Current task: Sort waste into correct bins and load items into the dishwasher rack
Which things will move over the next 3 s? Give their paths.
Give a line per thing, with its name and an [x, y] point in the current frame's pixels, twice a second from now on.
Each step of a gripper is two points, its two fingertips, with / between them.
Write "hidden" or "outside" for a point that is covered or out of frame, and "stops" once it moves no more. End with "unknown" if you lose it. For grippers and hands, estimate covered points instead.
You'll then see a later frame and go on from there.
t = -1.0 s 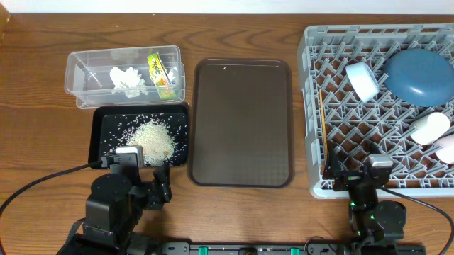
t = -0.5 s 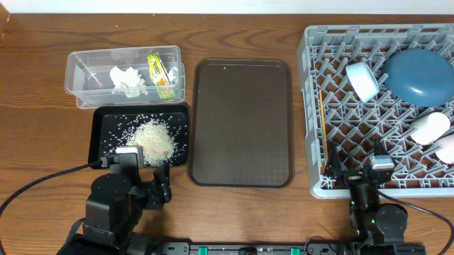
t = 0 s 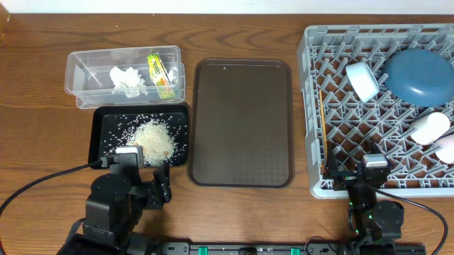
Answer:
robot's left gripper: [137, 168]/[167, 166] [137, 168]/[167, 166] [137, 168]/[167, 166] [125, 167]/[154, 161] [126, 148]/[153, 144] [131, 145]/[160, 145] [131, 145]/[160, 145]

